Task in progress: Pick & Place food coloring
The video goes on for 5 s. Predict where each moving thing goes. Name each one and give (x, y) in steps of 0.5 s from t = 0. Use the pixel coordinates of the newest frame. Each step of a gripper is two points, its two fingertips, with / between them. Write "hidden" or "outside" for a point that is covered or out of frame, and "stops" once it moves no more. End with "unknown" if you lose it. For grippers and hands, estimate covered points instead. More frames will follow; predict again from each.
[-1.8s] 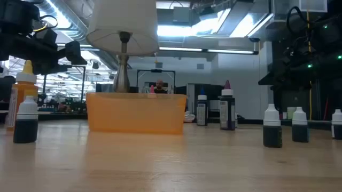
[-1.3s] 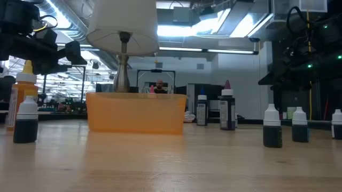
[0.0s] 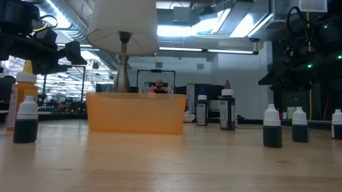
robot's right gripper: (258, 88)/(270, 94) (258, 89)/(270, 94) (258, 88)/(270, 94) (258, 88)/(270, 93) (257, 86)/(269, 93) (262, 51)/(274, 59) (262, 21)/(273, 26) (245, 41)/(242, 42) (240, 67)/(229, 68) (234, 85)/(226, 85) (241, 112)/(231, 110)

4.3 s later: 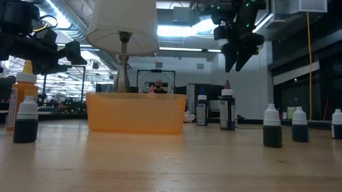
small purple food coloring bottle: (235, 120) (235, 120) (235, 120) (235, 120) (235, 120) (235, 117) (232, 103) (229, 89) (213, 57) (185, 36) (164, 44)
robot's right gripper: (235, 76)/(226, 78) (237, 103)/(228, 101) (242, 122)/(231, 118) (239, 126)/(230, 123) (237, 125)/(232, 123) (236, 125)/(232, 123) (233, 124)/(232, 123) (230, 102)/(229, 102) (216, 56)/(215, 56) (180, 33)/(180, 35) (162, 46)/(162, 48)

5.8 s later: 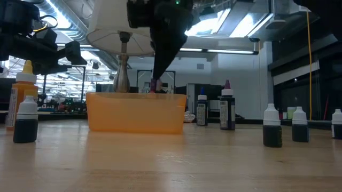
small purple food coloring bottle: (154, 81) (166, 110) (167, 118) (166, 119) stops
robot's right gripper: (152, 84)/(152, 84) (163, 110)/(163, 109) (163, 117)/(163, 116) (161, 118)/(161, 118) (164, 119)/(163, 118) (160, 91)/(160, 92) (157, 72)/(160, 75) (157, 73)/(160, 75) (168, 72)/(172, 78) (211, 67)/(215, 74) (249, 84)/(259, 88)

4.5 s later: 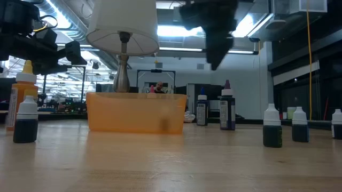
small white-labeled food coloring bottle: hidden hidden hidden hidden hidden (265, 109) (259, 92) (250, 63) (219, 53) (196, 65) (176, 84)
robot's right gripper: (211, 67)/(215, 74) (249, 84)/(259, 88) (263, 114)/(272, 113) (260, 126)/(270, 126) (263, 126)/(269, 126) (258, 120)/(260, 120) (250, 90)/(251, 91) (249, 64)/(249, 66) (218, 52)/(218, 54) (179, 56)/(179, 58) (156, 75)/(156, 76)

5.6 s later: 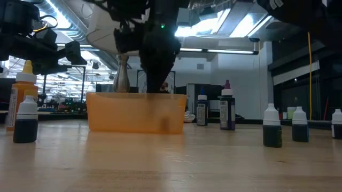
small white-labeled food coloring bottle: (151, 106) (157, 117) (159, 119) stops
robot's right gripper: (147, 104)/(147, 104) (153, 116)/(152, 116) (156, 118)/(155, 118) (155, 119)/(154, 118) (155, 111)/(154, 109) (154, 88)/(155, 88) (151, 62)/(158, 67) (150, 57)/(157, 64) (147, 59)/(154, 66) (141, 19)/(145, 32) (151, 0)/(152, 17)

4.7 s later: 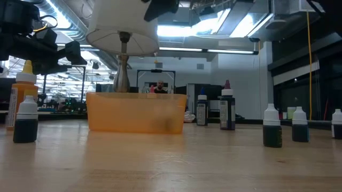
small blue food coloring bottle: (300, 125) (300, 125) (300, 125) (300, 125) (300, 125) (300, 125) (300, 125) (300, 125) (298, 121) (281, 97) (243, 68)
robot's right gripper: (143, 1)/(146, 21) outside/(175, 14) (312, 1)/(277, 36) outside/(303, 52) (296, 101)/(279, 106) (296, 125)/(281, 125) (302, 135)/(284, 134) (301, 135)/(286, 134) (300, 135)/(295, 135) (282, 98)/(278, 100) (223, 68)/(221, 71)

